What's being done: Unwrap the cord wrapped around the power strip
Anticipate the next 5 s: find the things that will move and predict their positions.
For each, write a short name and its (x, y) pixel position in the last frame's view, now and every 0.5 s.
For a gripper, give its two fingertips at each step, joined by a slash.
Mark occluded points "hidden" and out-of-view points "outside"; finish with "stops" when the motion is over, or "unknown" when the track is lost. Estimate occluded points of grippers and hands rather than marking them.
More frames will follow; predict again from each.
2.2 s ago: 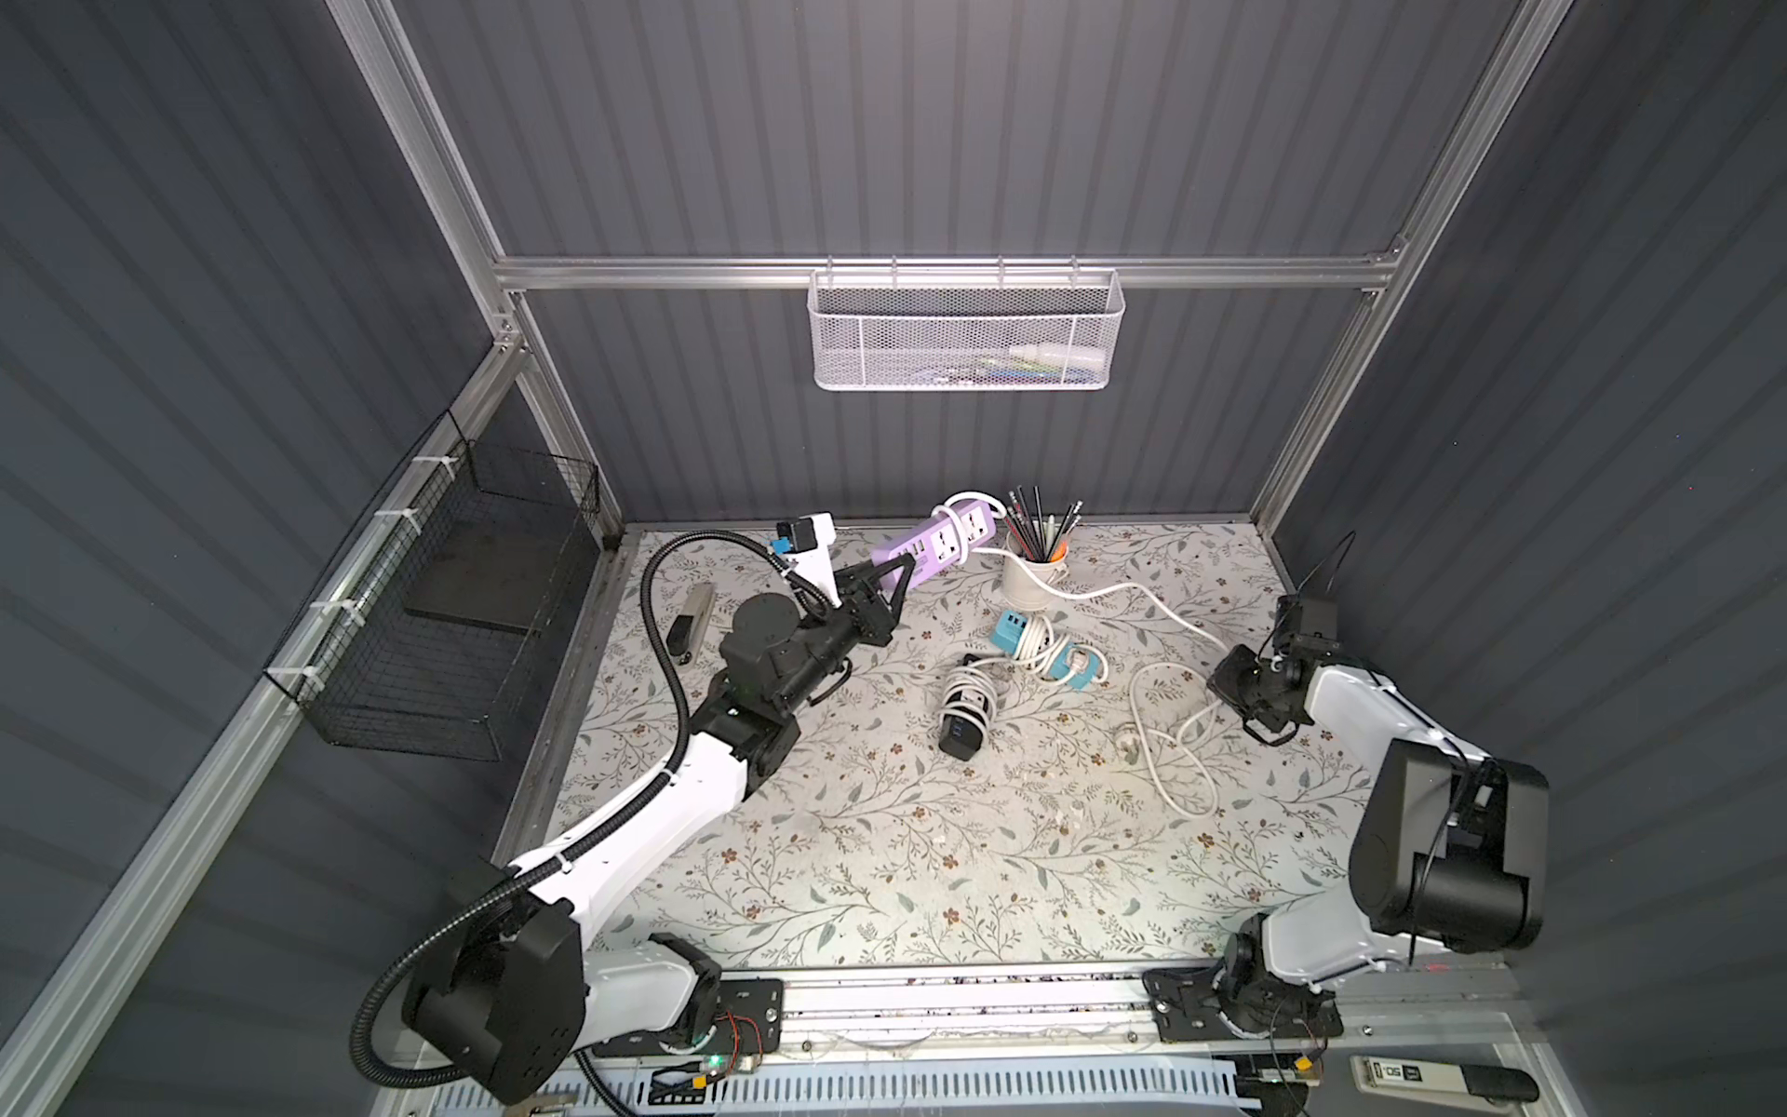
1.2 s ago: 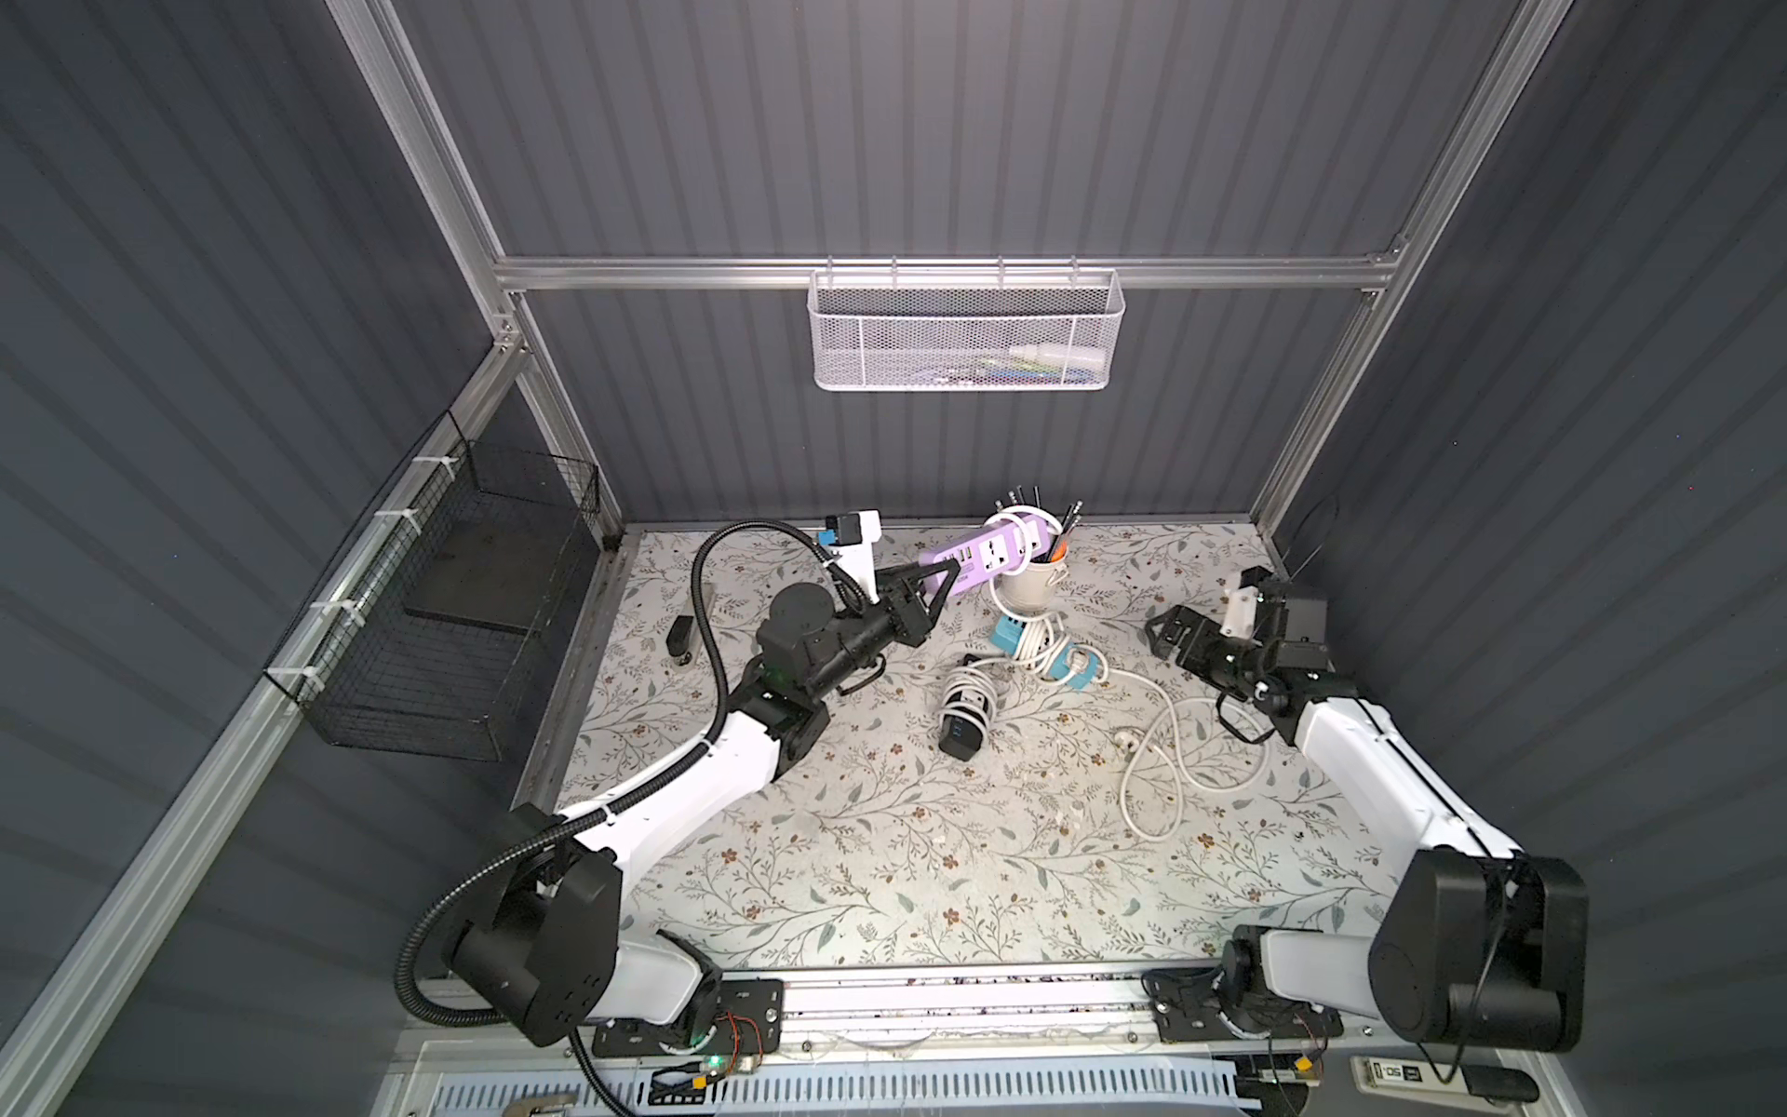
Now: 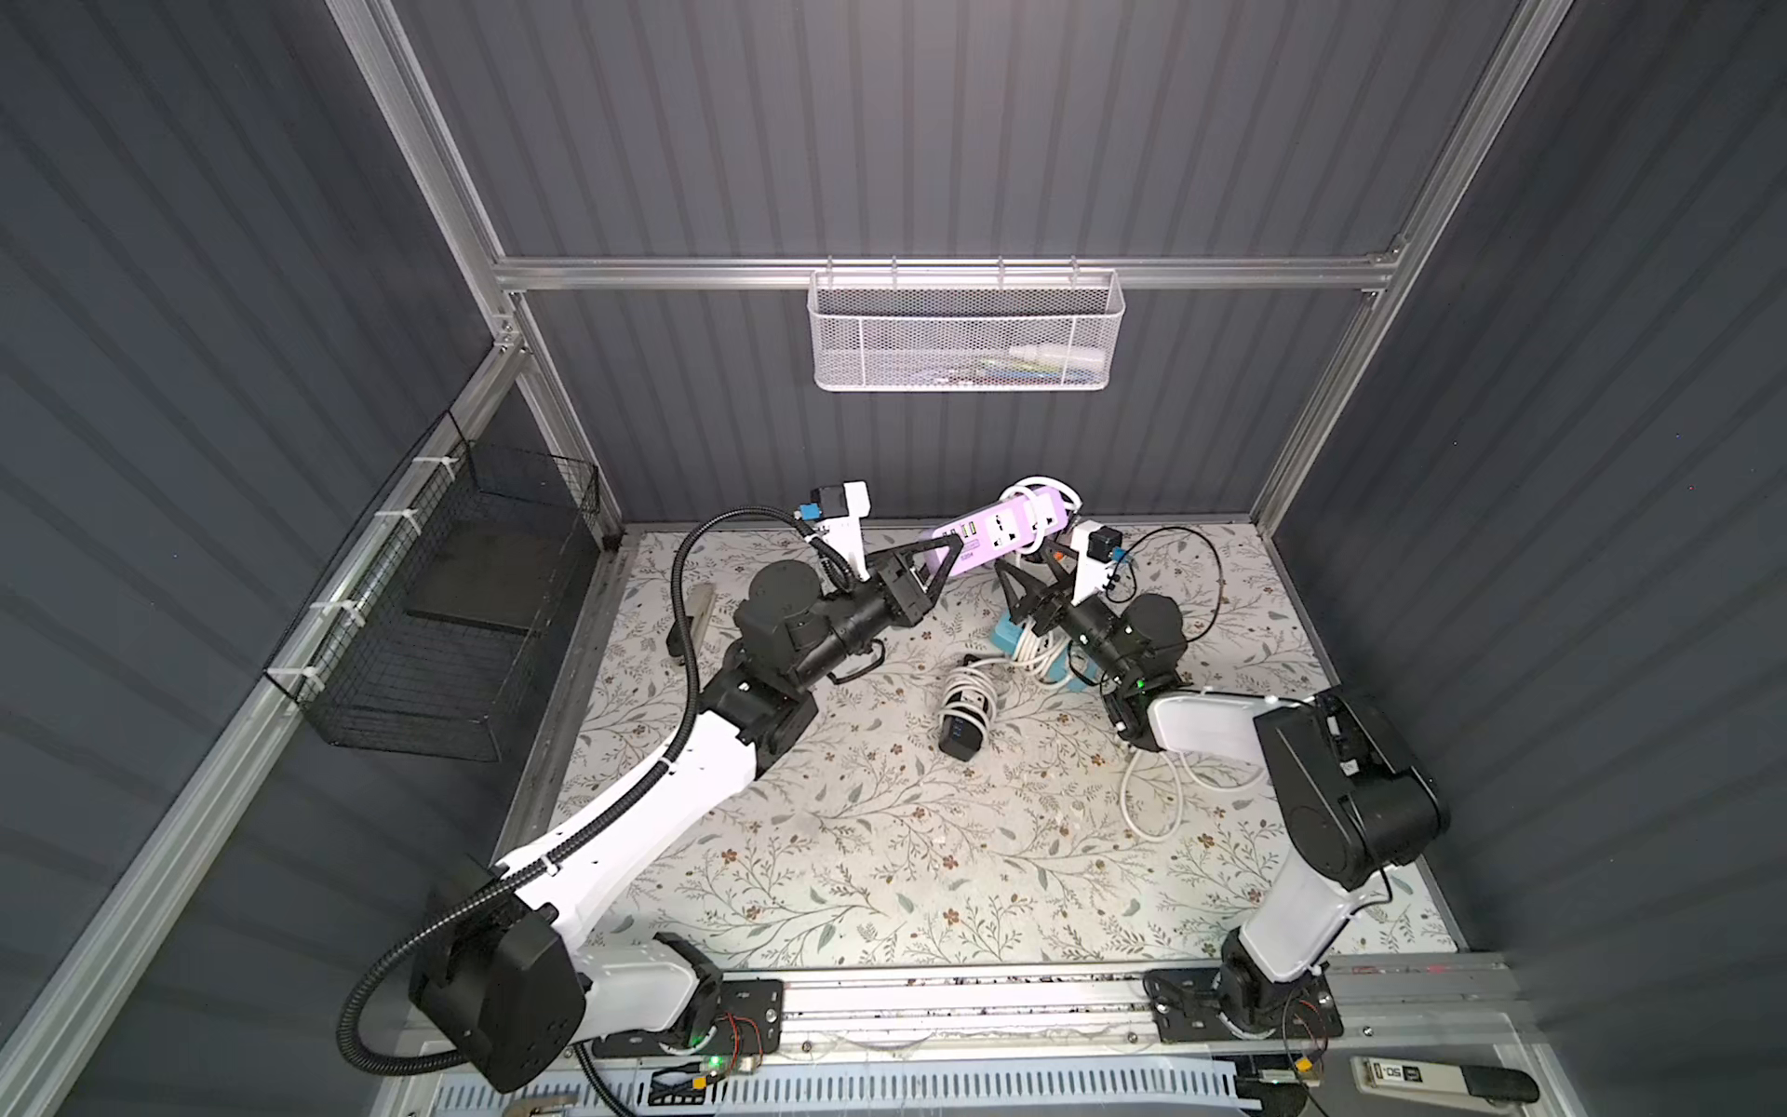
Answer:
purple power strip: (994, 531) (994, 542) (994, 554) (995, 547) (1005, 541) (1025, 553) (1019, 617) (984, 609) (935, 576) (921, 538) (924, 525)
white cord of purple power strip: (1128, 707) (1135, 697) (1142, 688) (1145, 690) (1151, 703) (1167, 720) (1167, 698) (1181, 690) (1188, 690) (1186, 705) (1184, 717)
robot's left gripper: (944, 542)/(958, 540) (939, 535)/(952, 533) (940, 551)/(952, 549) (944, 576)/(958, 572) (952, 533)/(966, 531) (971, 565)/(982, 562) (971, 625)/(981, 621) (953, 641)/(967, 638) (875, 569)/(892, 567) (876, 546)/(894, 545) (878, 538)/(896, 537)
robot's right gripper: (996, 562)/(1036, 542) (1011, 550)/(1014, 548) (1066, 509)/(1068, 508) (1147, 502)/(1149, 502) (1118, 618)/(1120, 619) (1087, 565)/(1090, 566) (1132, 492)/(1135, 493) (1215, 484)/(1218, 485) (1265, 591)/(1268, 593) (1222, 675)/(1225, 677) (1217, 687)/(1220, 689)

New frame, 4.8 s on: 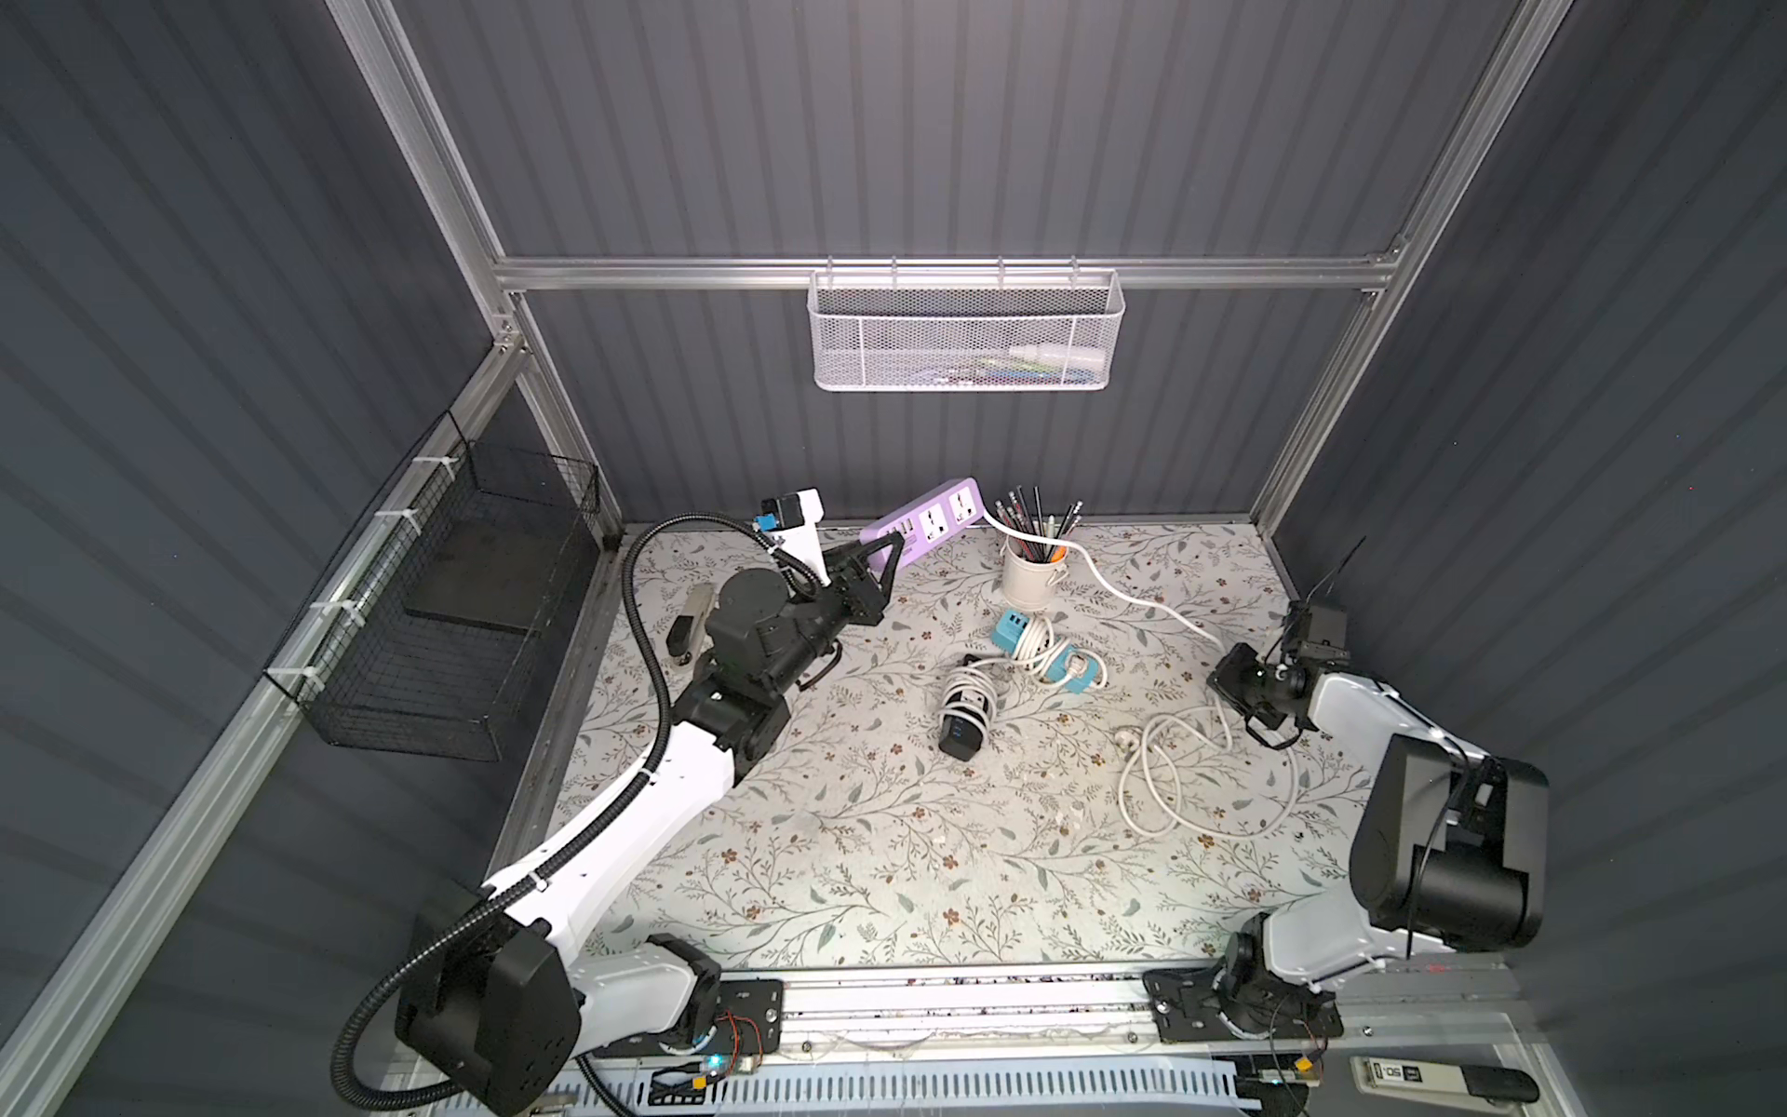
purple power strip: (924, 525) (927, 527) (935, 533) (944, 536) (961, 533) (979, 549) (975, 571) (974, 570) (980, 554) (1071, 545) (1219, 542)
white cord of purple power strip: (1184, 715) (1185, 716) (1189, 712) (1192, 715) (1195, 720) (1190, 731) (1166, 753) (1162, 757) (1154, 759) (1166, 760) (1191, 760)
robot's left gripper: (878, 537)/(896, 536) (880, 538)/(898, 538) (893, 546)/(910, 545) (900, 546)/(917, 545) (920, 535)/(938, 535) (938, 536)/(955, 542) (943, 556)/(960, 563) (944, 555)/(961, 562) (941, 541)/(958, 546) (871, 519)/(938, 535) (839, 518)/(912, 530)
robot's right gripper: (1218, 684)/(1220, 686) (1217, 691)/(1220, 693) (1209, 649)/(1252, 676) (1192, 605)/(1255, 633) (1096, 578)/(1153, 555) (1014, 602)/(1057, 538) (978, 614)/(1016, 545) (980, 596)/(1014, 541) (980, 603)/(997, 570) (1032, 580)/(1058, 556) (1210, 570)/(1246, 573)

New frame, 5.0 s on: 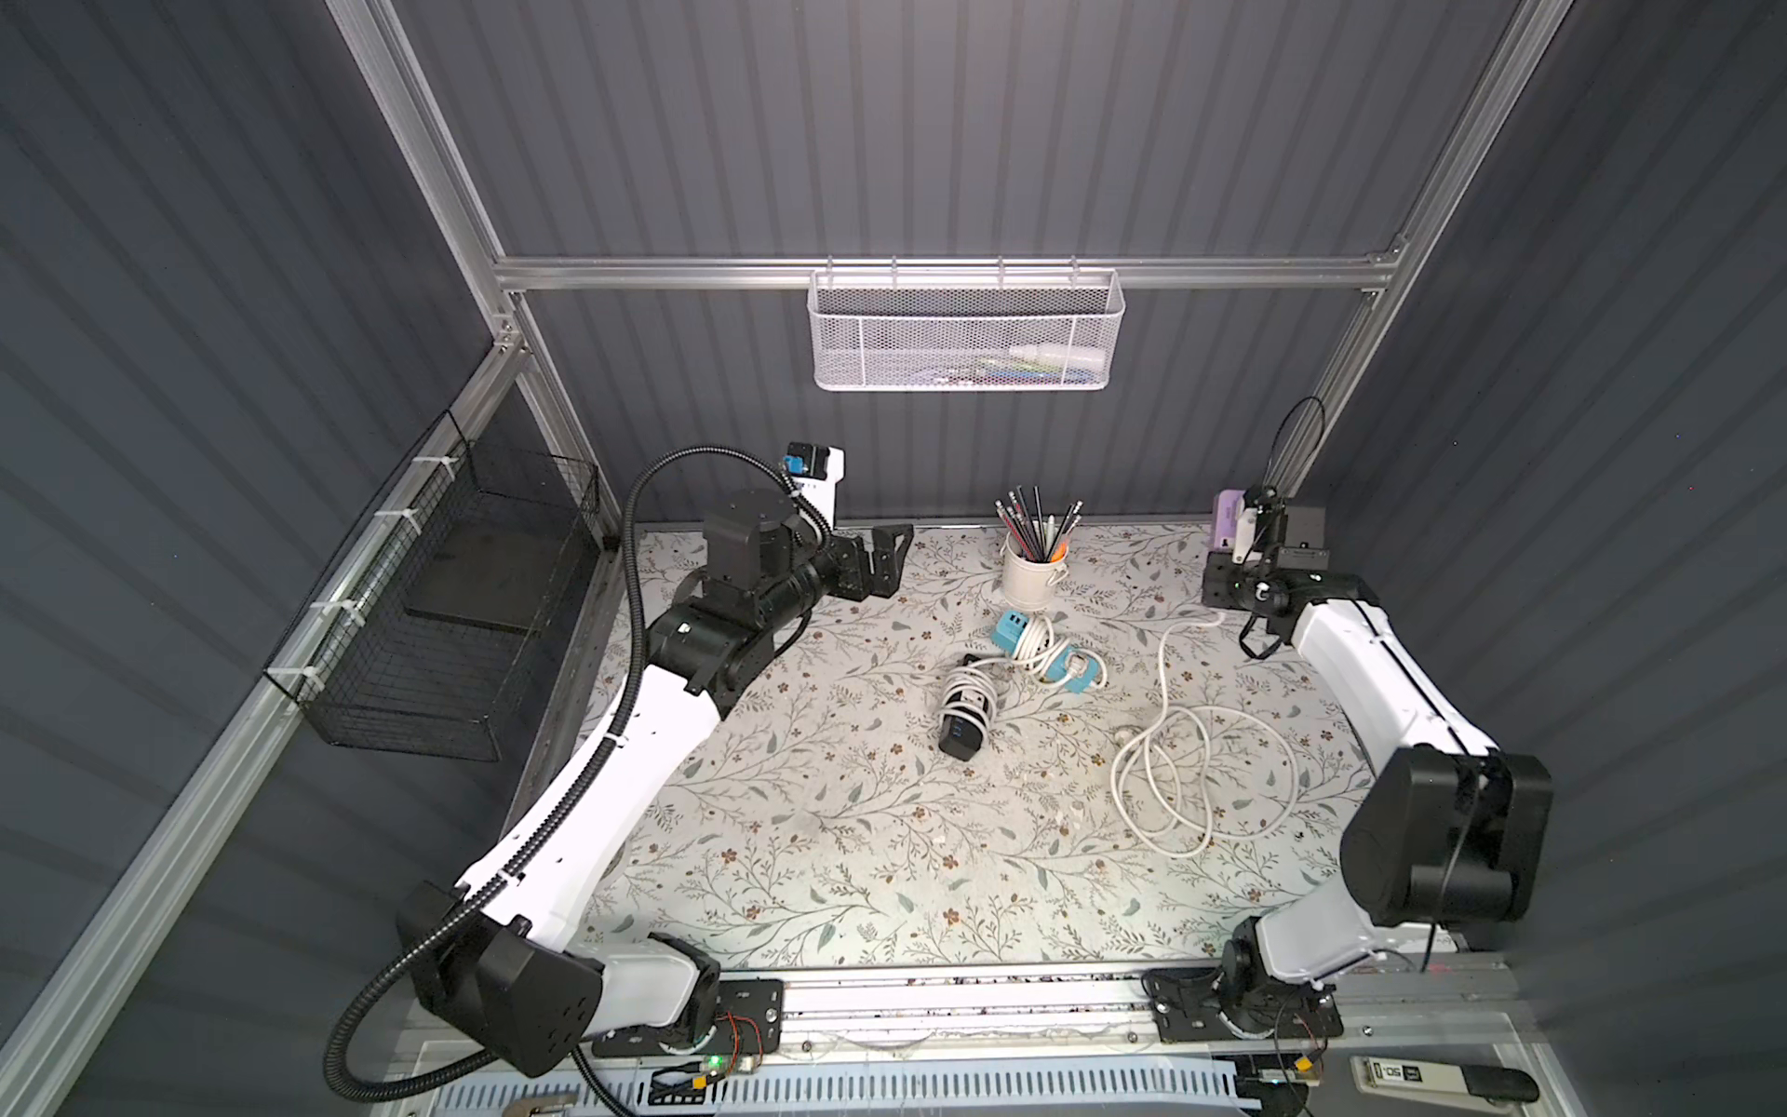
purple power strip: (1229, 542) (1251, 609) (1233, 640) stops
robot's left gripper: (839, 520)/(912, 532) (837, 534)/(909, 549) (836, 533)/(909, 549) (837, 533)/(909, 549) (837, 533)/(910, 549) (842, 560)/(911, 566) (875, 735)/(930, 720) (916, 752)/(953, 730) (939, 745)/(969, 729) (949, 757)/(976, 742) (956, 743)/(979, 729)
robot's right gripper: (1211, 575)/(1246, 579) (1234, 623)/(1267, 632) (1219, 648)/(1250, 657) (1213, 653)/(1243, 663) (1197, 645)/(1259, 667) (1159, 585)/(1226, 600) (1100, 600)/(1166, 606) stops

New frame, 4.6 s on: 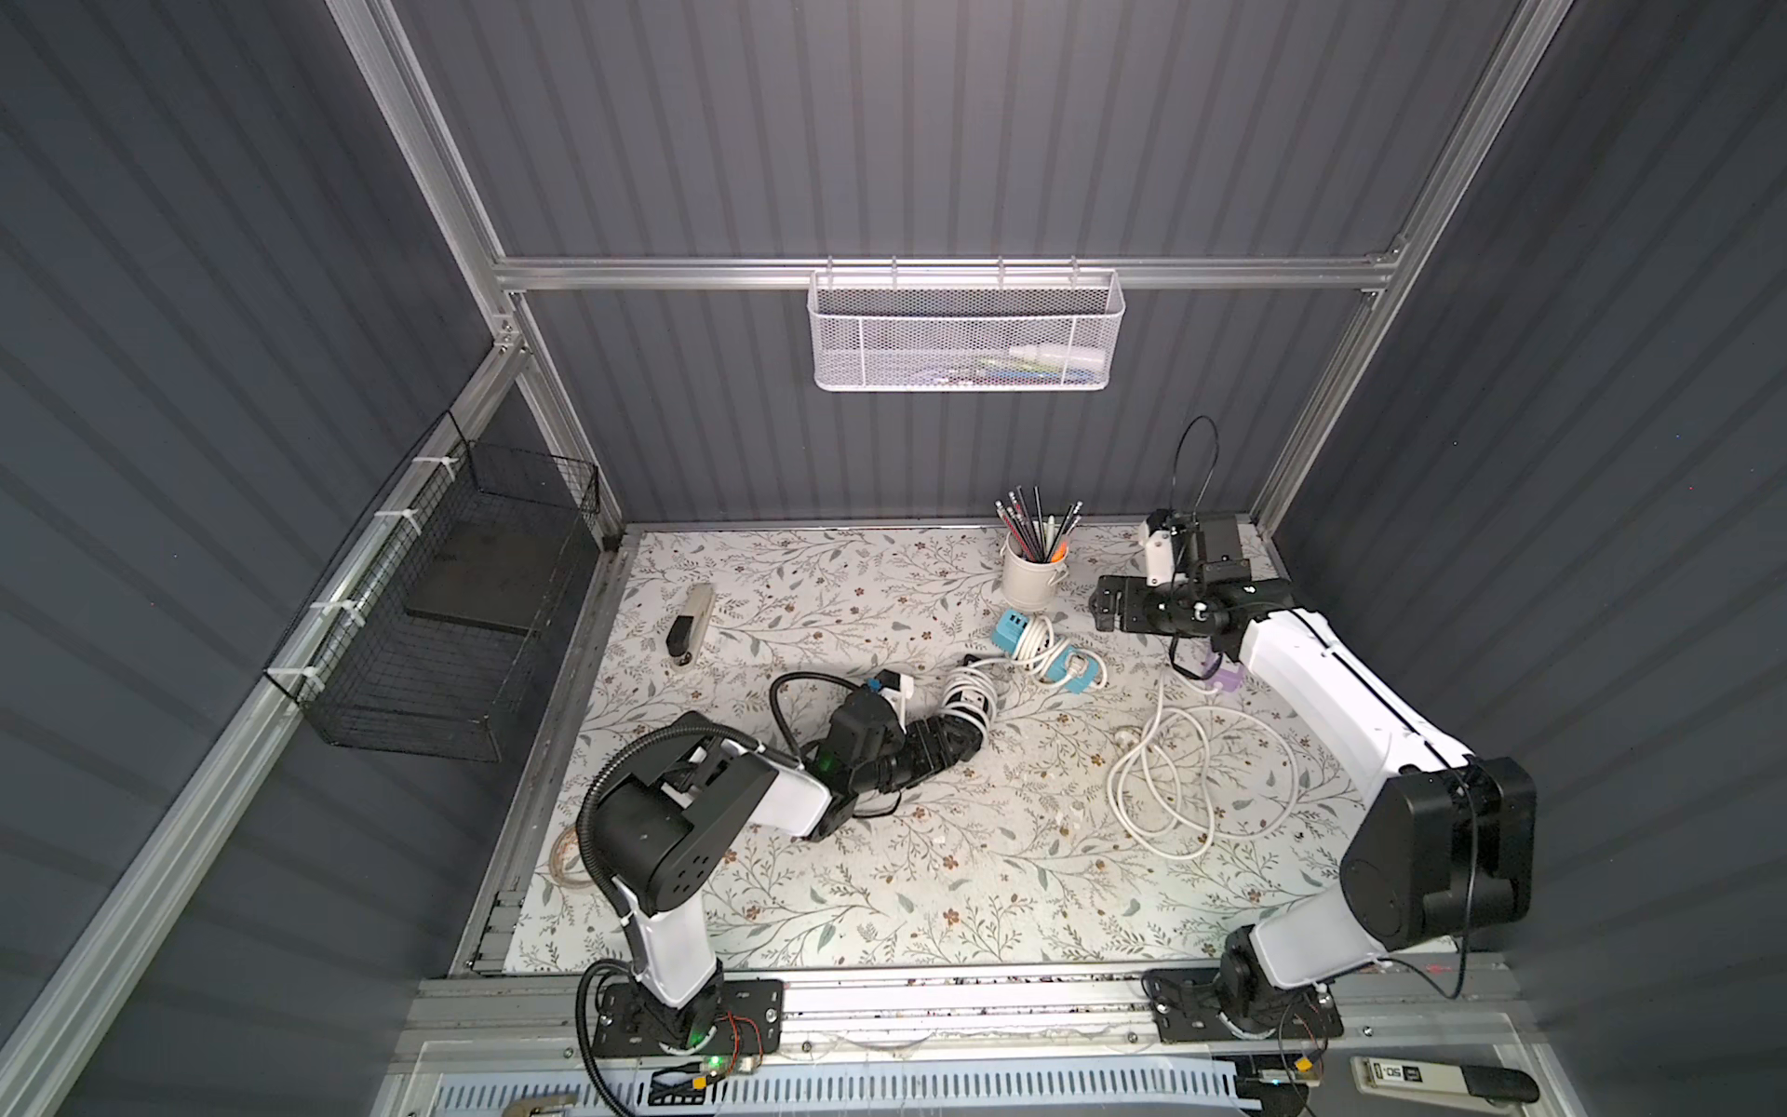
black power strip: (966, 707) (969, 707) (971, 707) (969, 699) (966, 662) (963, 620) (961, 580) stops
white cord of black power strip: (969, 695) (972, 695) (974, 695) (974, 688) (973, 652) (971, 611) (969, 572) stops
robot's left gripper: (950, 752)/(977, 738) (956, 741)/(978, 729) (961, 739)/(975, 731) (960, 735)/(974, 729) (947, 638)/(965, 639) (935, 589)/(952, 591) (931, 609)/(948, 610) (914, 610)/(931, 618) stops
robot's right gripper: (1091, 603)/(1157, 607) (1091, 605)/(1156, 609) (1090, 605)/(1155, 609) (1080, 614)/(1143, 615) (1050, 612)/(1098, 596) (1031, 627)/(1065, 600) (1029, 610)/(1050, 592) (1015, 612)/(1035, 593) (998, 619)/(1018, 597) (994, 609)/(1016, 585) (994, 598)/(1013, 578)

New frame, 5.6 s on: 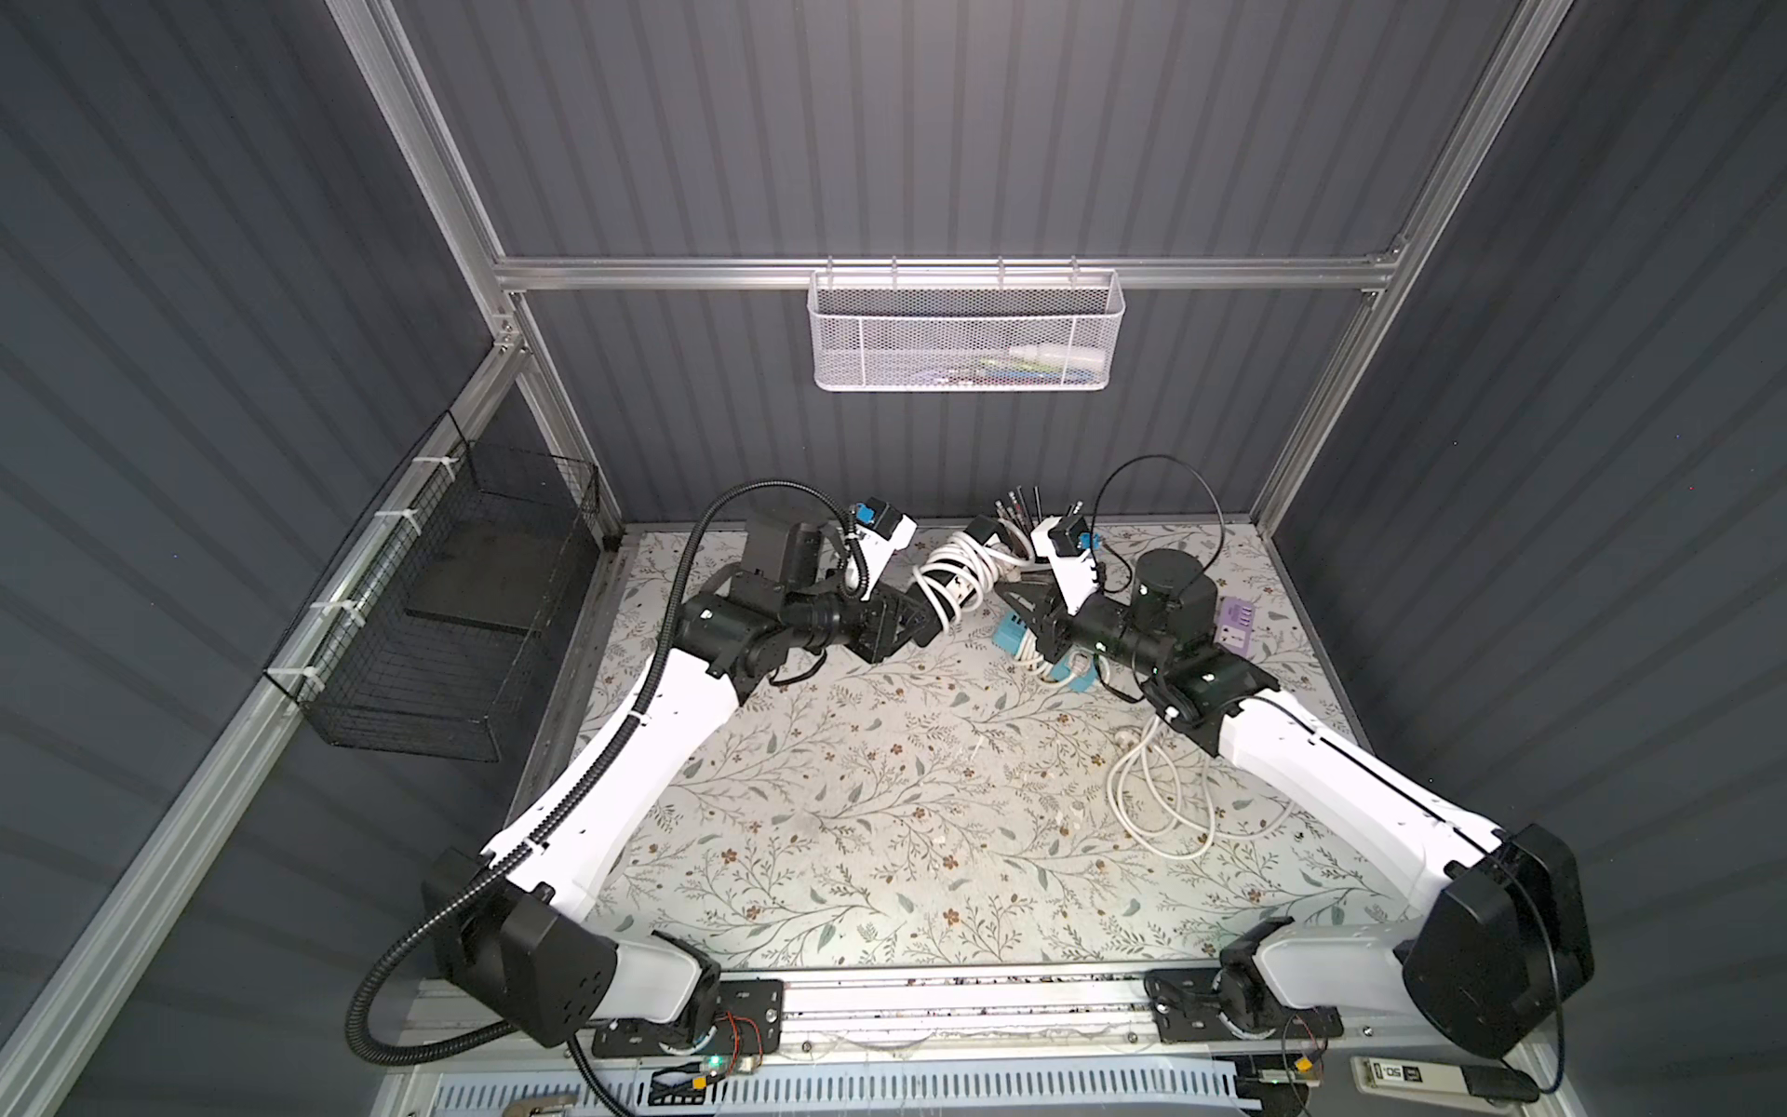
robot's right gripper: (998, 584)/(1004, 578) (991, 589)/(998, 583) (1014, 584)/(1020, 578) (982, 599)/(989, 594) (1019, 583)/(1025, 578) (983, 598)/(990, 593) (1015, 584)/(1022, 579) (1010, 591)/(1016, 586) (984, 602)/(991, 597) (1024, 589)/(1030, 584) (969, 607)/(977, 602)

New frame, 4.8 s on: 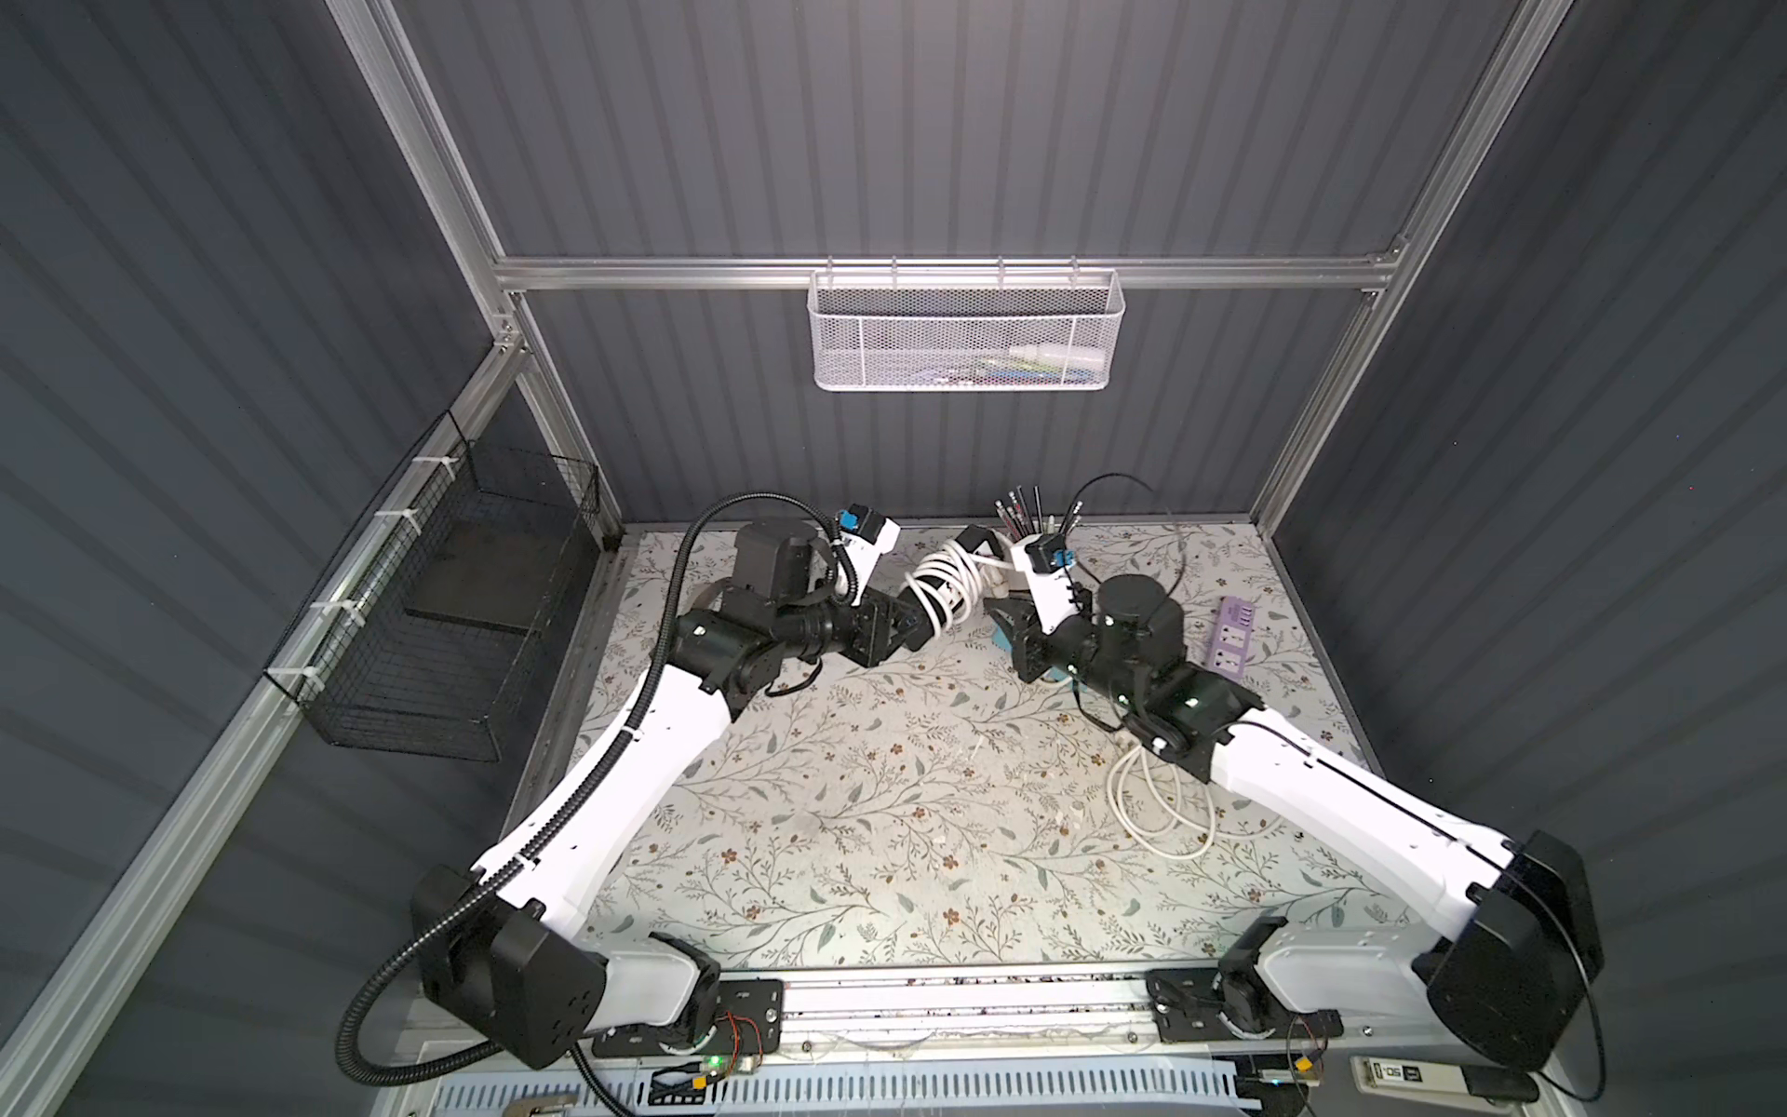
black power strip: (944, 586) (951, 579) (950, 593) (949, 606) (938, 584) (934, 570) (952, 584) (908, 575) (899, 554) (941, 570) (930, 612)
robot's left gripper: (904, 607)/(922, 615) (901, 605)/(919, 612) (907, 604)/(924, 611) (902, 611)/(919, 616) (895, 589)/(911, 592) (892, 572)/(908, 574) (920, 587)/(936, 597) (878, 578)/(899, 586) (870, 555)/(891, 563) (907, 577)/(926, 585) (904, 616)/(922, 621)
robot's right gripper: (984, 602)/(992, 597) (996, 598)/(1003, 593) (996, 613)/(1002, 608) (1015, 638)/(1020, 635) (1015, 608)/(1019, 606) (1010, 572)/(1013, 572) (1021, 504)/(1024, 505) (1084, 498)/(1086, 499) (1048, 594)/(1052, 595) (1005, 559)/(1009, 561) (1101, 456)/(1105, 458)

